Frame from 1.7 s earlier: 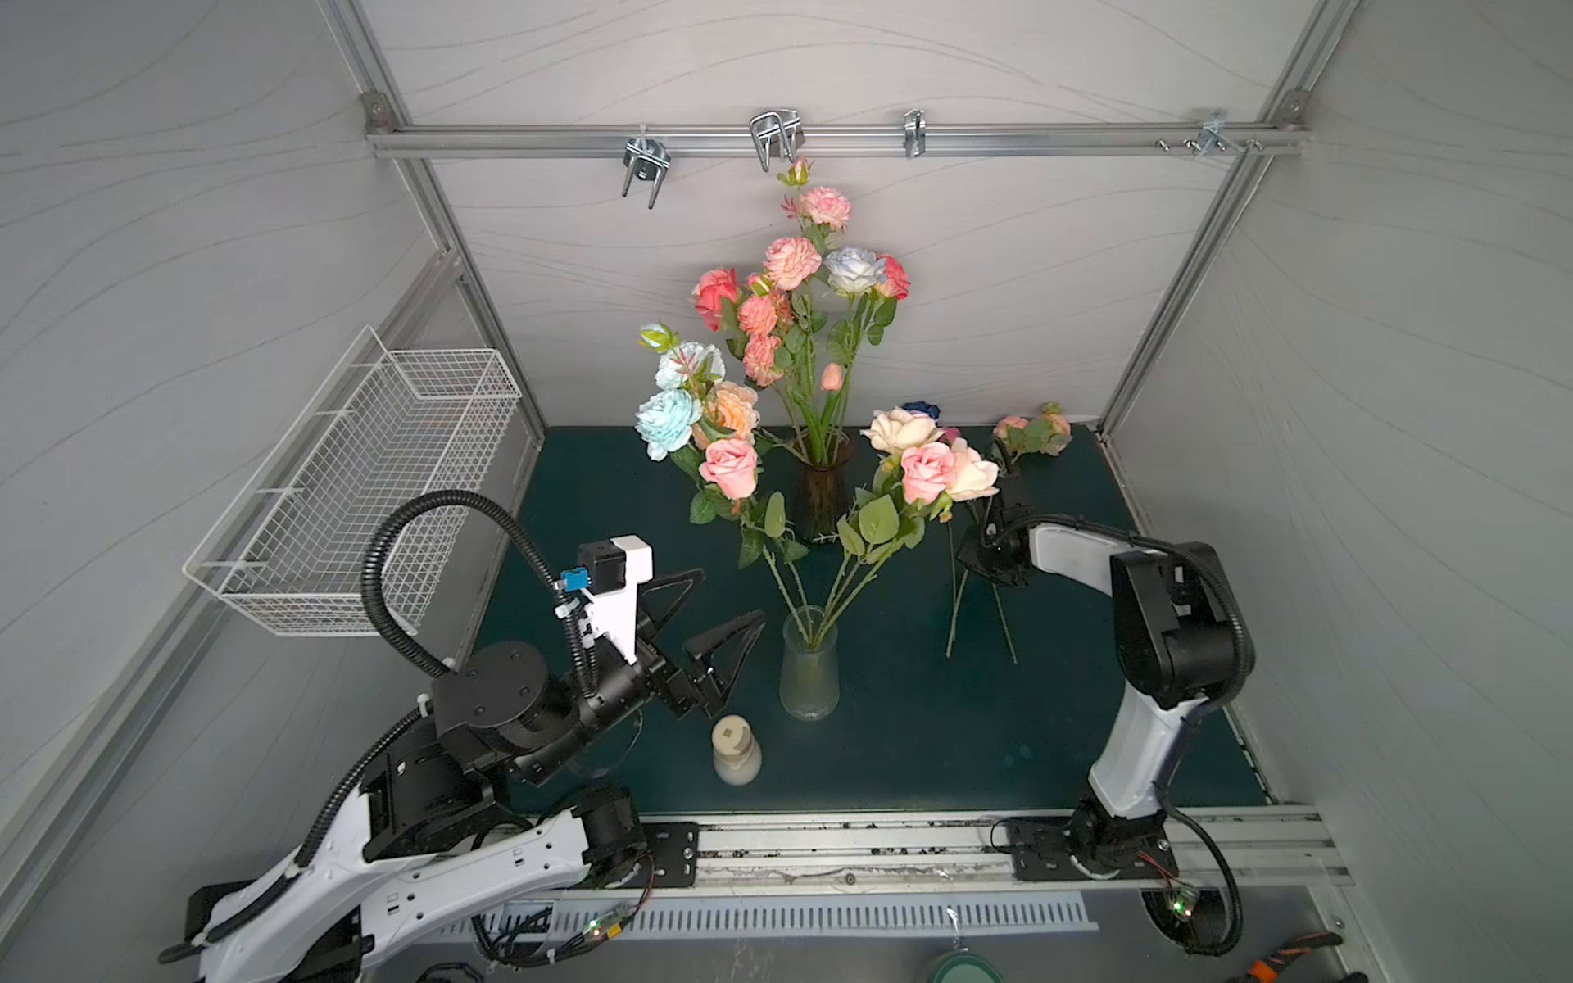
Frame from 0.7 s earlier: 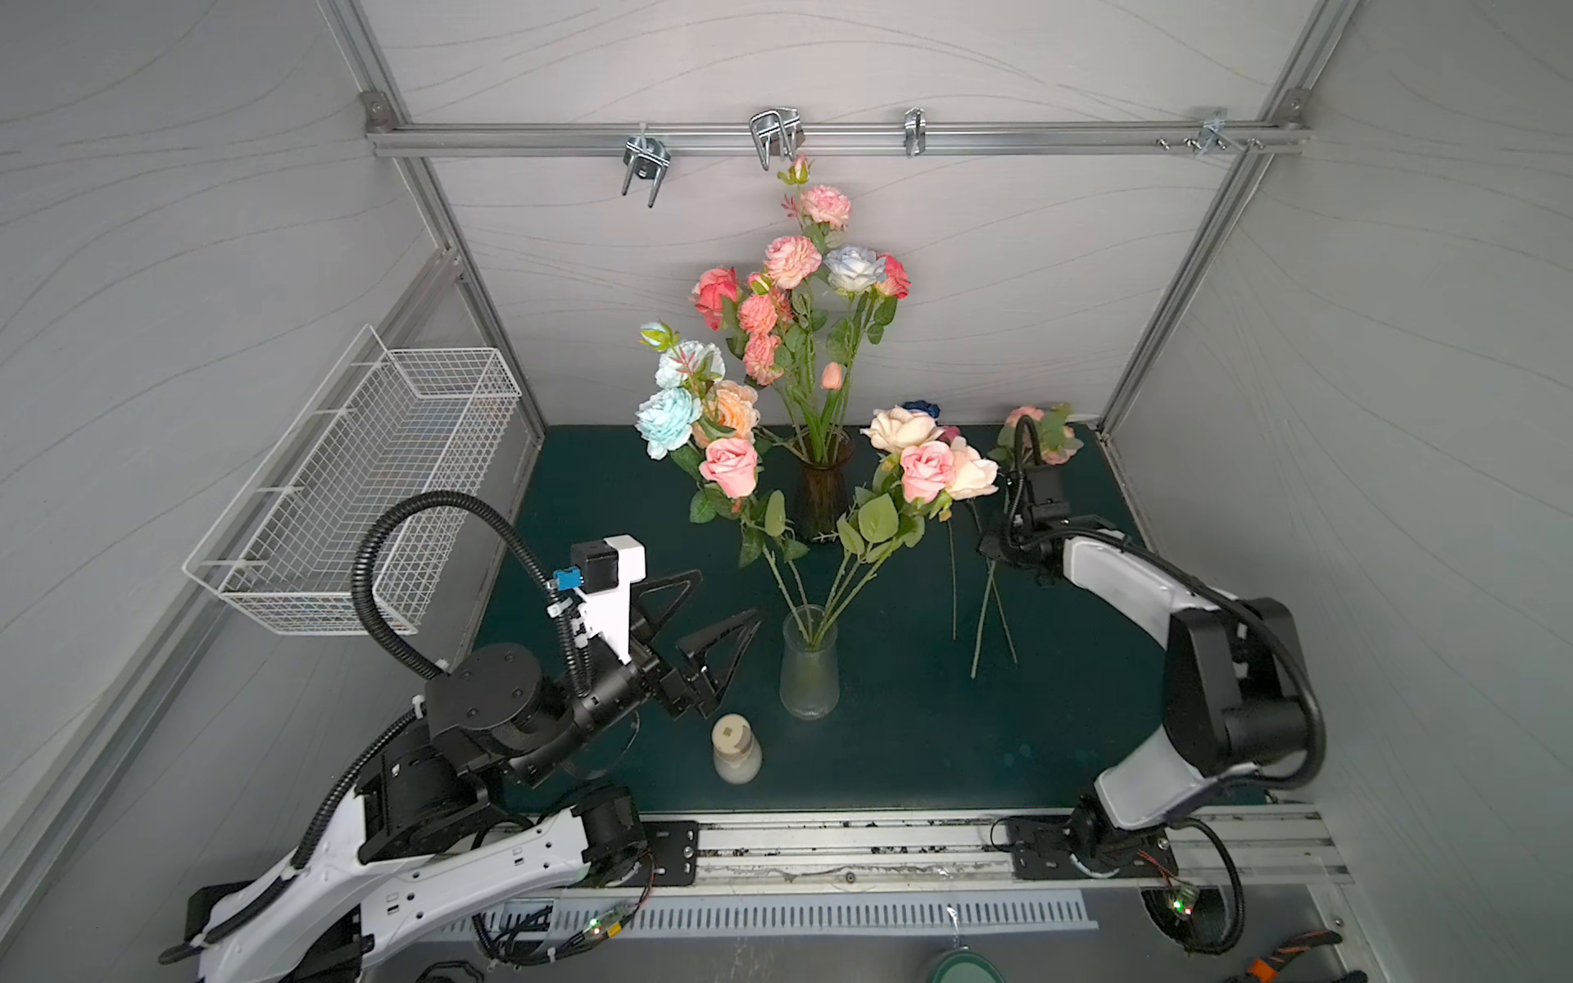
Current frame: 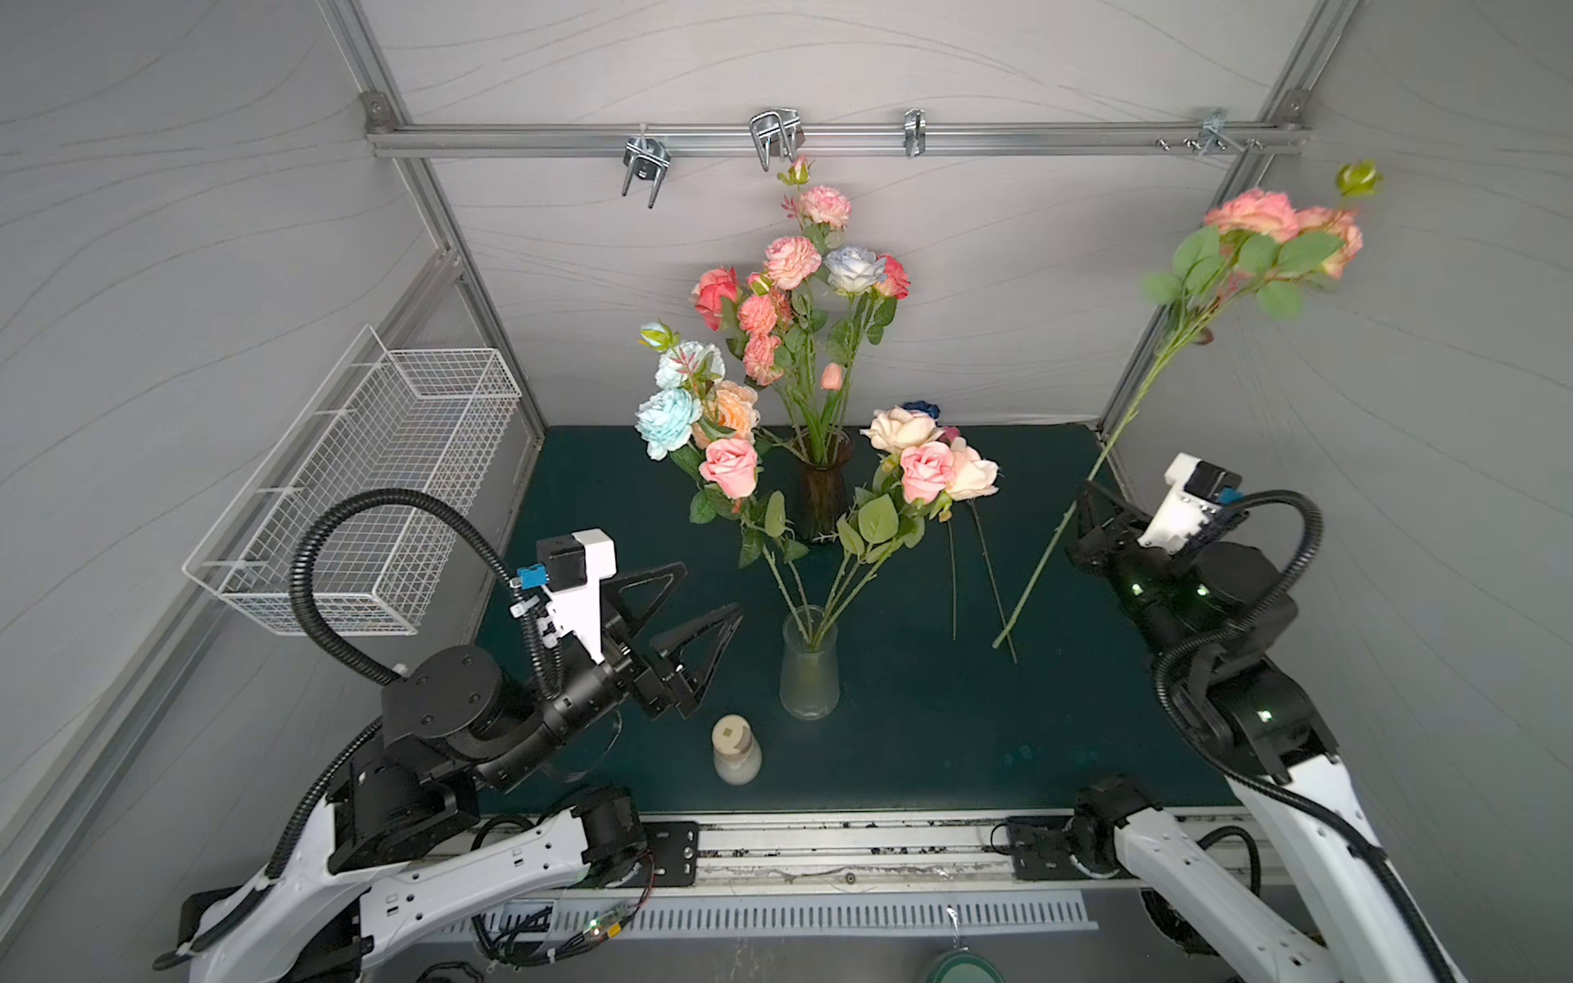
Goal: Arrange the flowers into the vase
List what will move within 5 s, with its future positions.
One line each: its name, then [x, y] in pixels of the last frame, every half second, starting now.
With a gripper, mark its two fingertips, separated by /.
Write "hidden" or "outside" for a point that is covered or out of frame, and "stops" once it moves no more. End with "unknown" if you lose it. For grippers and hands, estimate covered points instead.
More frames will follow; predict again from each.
peach peony stem with bud: [1214, 319] [942, 250] [773, 236] [758, 302] [742, 369] [747, 419] [751, 449] stops
right gripper: [1086, 484]/[1079, 494] [917, 507]/[911, 519] [811, 528]/[805, 539] [797, 545]/[791, 555] [784, 563]/[777, 570] [809, 566]/[786, 593] [853, 594]/[825, 634] [918, 641]/[894, 675] [974, 589]/[952, 602] [976, 505]/[953, 519] [978, 502]/[954, 509]

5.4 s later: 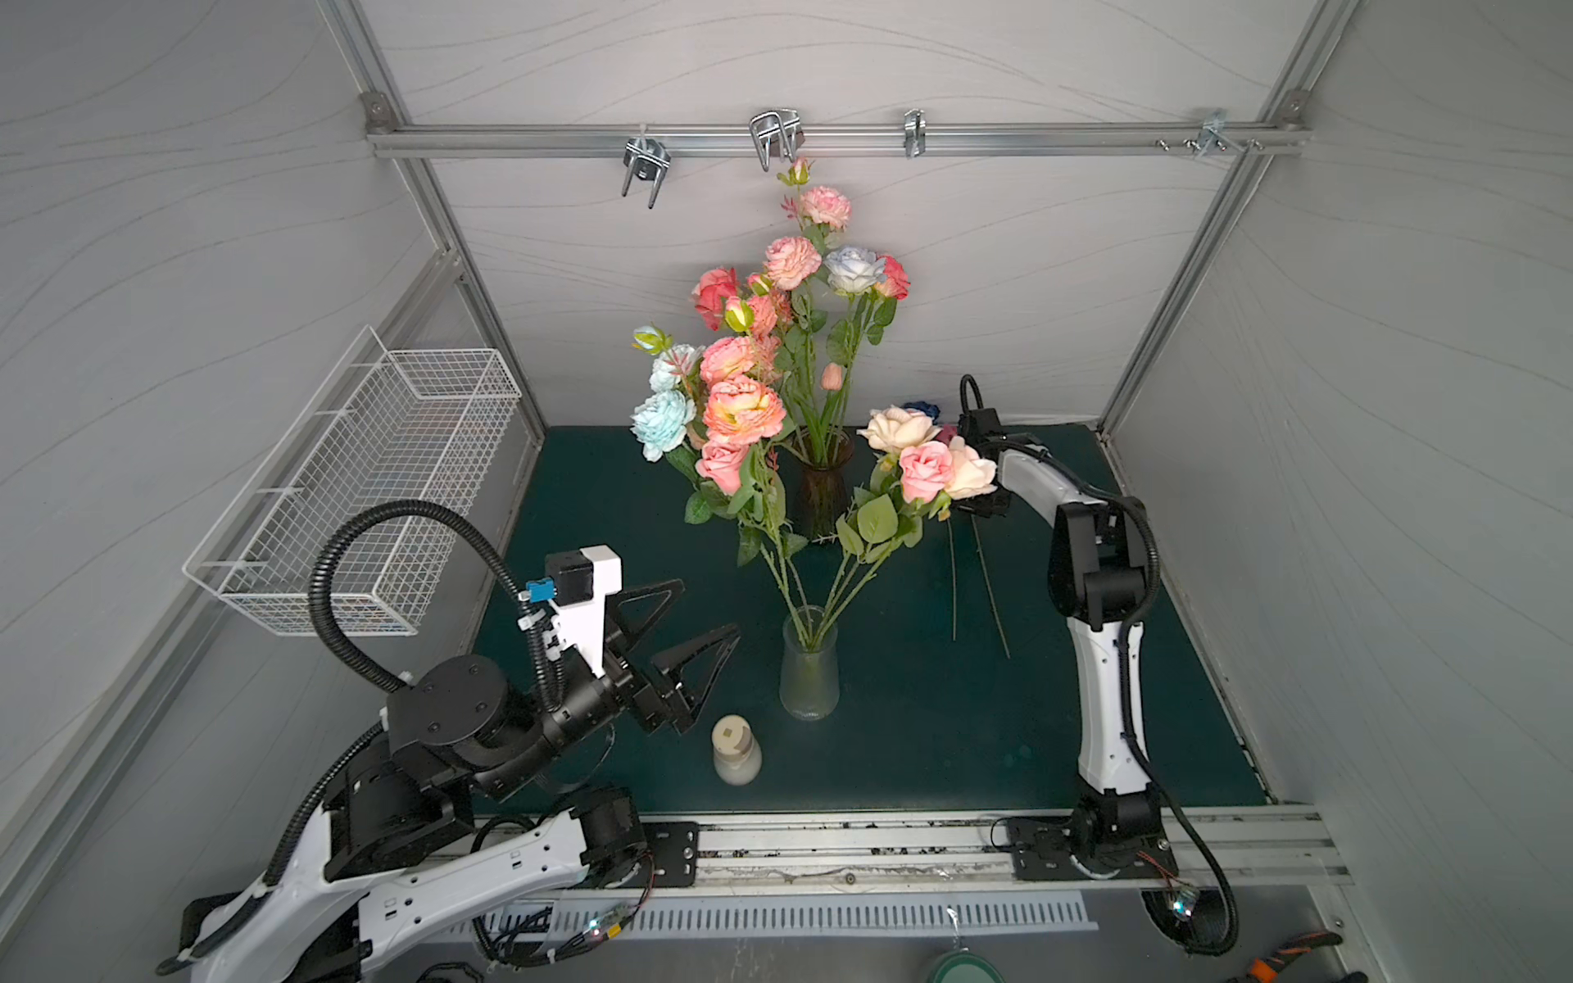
bright pink rose: [971, 511] [988, 521] [1040, 485] [1081, 457] [954, 498] [851, 531] [843, 531] [836, 517] [828, 497] [821, 477] [811, 479]
left gripper: [683, 582]/[740, 629] [683, 582]/[740, 629] [687, 576]/[740, 629] [710, 570]/[755, 629] [785, 573]/[817, 617] [846, 576]/[866, 605] [849, 583]/[858, 595] [837, 578]/[842, 586] [817, 566]/[823, 577] [796, 555]/[804, 568] [801, 531]/[809, 538]
right gripper: [976, 504]/[963, 509] [993, 519]/[983, 523] [1031, 509]/[1023, 515] [1057, 509]/[1050, 516] [952, 558]/[947, 567] [866, 595]/[863, 608] [860, 584]/[850, 615] [903, 570]/[890, 612] [970, 555]/[956, 605] [1037, 541]/[1022, 597] [1035, 541]/[1015, 595]

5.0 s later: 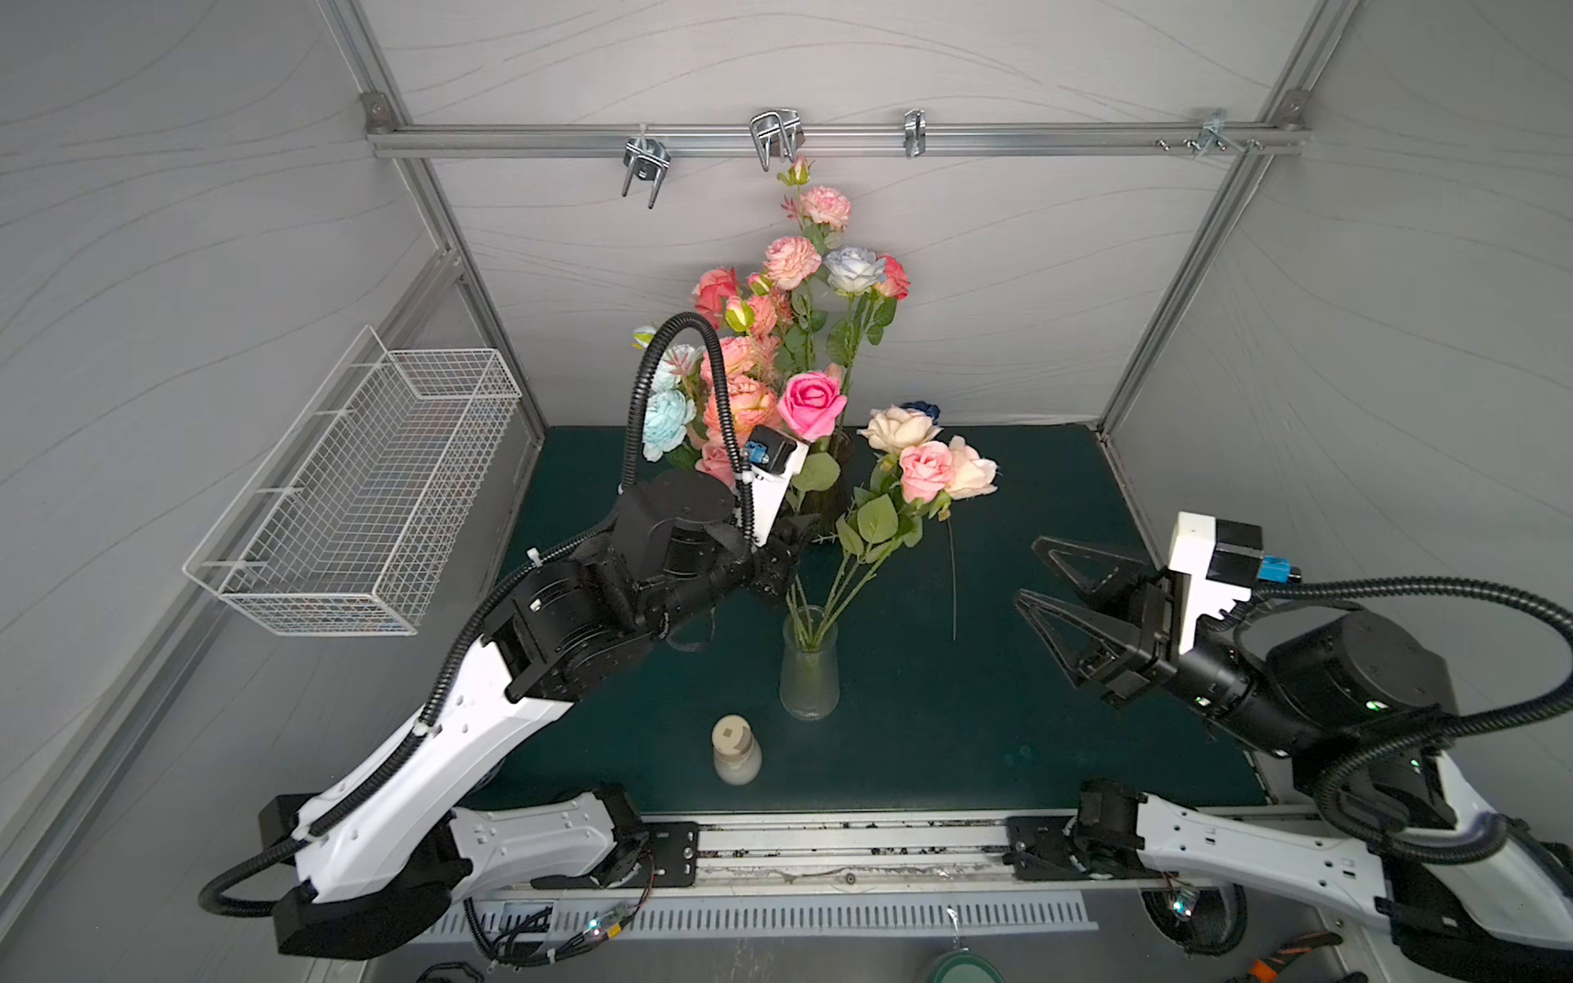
bright pink rose: [811, 479] [825, 509] [831, 521] stops
dark blue rose: [936, 484] [936, 484] [936, 484] [936, 484] [936, 484] [950, 487] [988, 480] [1053, 455] [1105, 411] [946, 430] [875, 428]
left gripper: [801, 531]/[809, 538] [712, 497]/[763, 535] [660, 524]/[724, 564] [659, 568]/[718, 601] [675, 587]/[728, 621] [681, 592]/[732, 627] [679, 592]/[731, 627] [671, 589]/[722, 627] stops
right gripper: [1035, 541]/[1015, 595] [1017, 560]/[983, 602] [1006, 562]/[974, 587] [979, 534]/[954, 551] [961, 510]/[934, 520] [960, 508]/[943, 513] [983, 523]/[973, 529] [1024, 528]/[1016, 537] [1036, 517]/[1028, 525] [893, 549]/[885, 556] [846, 520]/[839, 528]

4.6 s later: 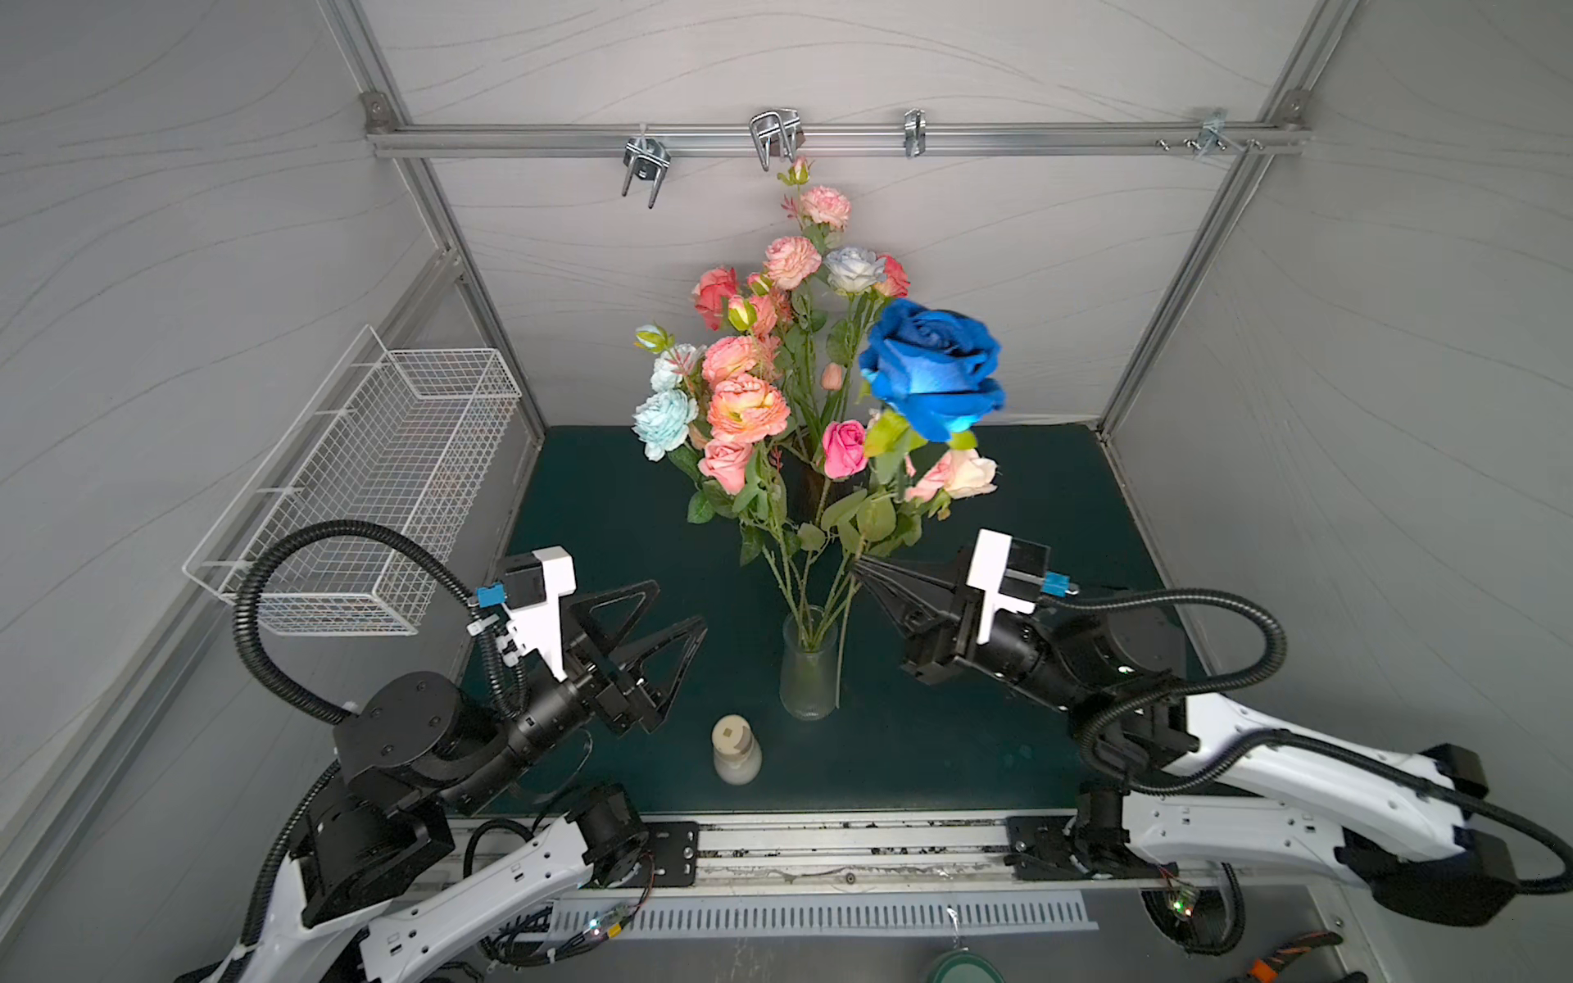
dark blue rose: [904, 437] [868, 425] [860, 423] [823, 465] [780, 540] [736, 575] [725, 580] stops
left gripper: [659, 585]/[705, 622] [665, 585]/[714, 622] [666, 585]/[715, 622] [668, 587]/[719, 622] [661, 588]/[715, 617] [608, 604]/[674, 605] [623, 597]/[672, 602] [621, 549]/[666, 559] stops
right gripper: [858, 558]/[850, 565] [843, 511]/[836, 518] [838, 503]/[833, 513] [830, 554]/[825, 562] [852, 616]/[831, 648] [920, 623]/[892, 657] [954, 618]/[920, 655] [980, 607]/[932, 654] [1003, 574]/[965, 621] [1024, 536]/[1003, 581] [1020, 557]/[999, 576]

